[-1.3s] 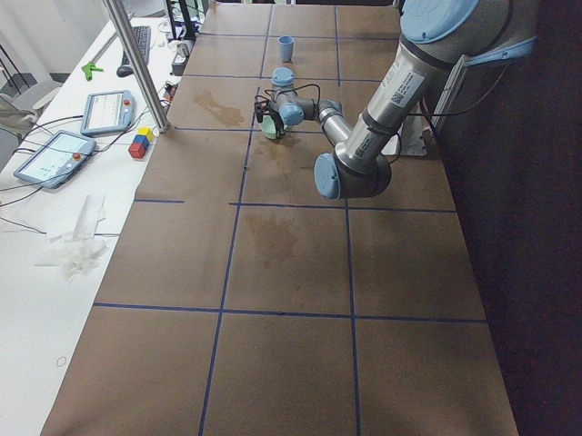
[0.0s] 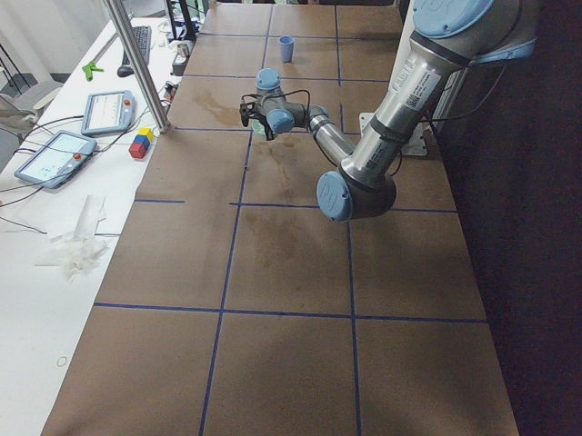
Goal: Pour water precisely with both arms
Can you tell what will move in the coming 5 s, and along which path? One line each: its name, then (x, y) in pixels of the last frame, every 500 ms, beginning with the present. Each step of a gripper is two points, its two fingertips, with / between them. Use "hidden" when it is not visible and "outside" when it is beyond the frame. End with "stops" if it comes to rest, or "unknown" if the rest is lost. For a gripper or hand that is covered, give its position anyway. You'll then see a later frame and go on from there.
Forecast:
robot's left gripper: (269, 140)/(269, 140) (257, 162)/(257, 162) (249, 196)/(249, 195) (256, 231)/(256, 230) (259, 254)/(259, 253) (257, 264)/(257, 263) (263, 266)/(263, 266) (266, 264)/(266, 263) (263, 265)/(265, 255) (253, 271)/(259, 245) (237, 276)/(247, 249)

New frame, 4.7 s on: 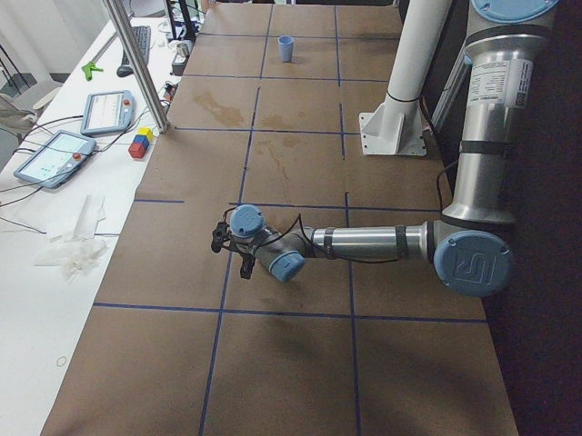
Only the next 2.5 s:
robot's left gripper: (248, 273)/(255, 247) (235, 277)/(245, 250) (239, 296)/(248, 266) (246, 306)/(254, 275) (252, 309)/(260, 278) (258, 314)/(265, 283)

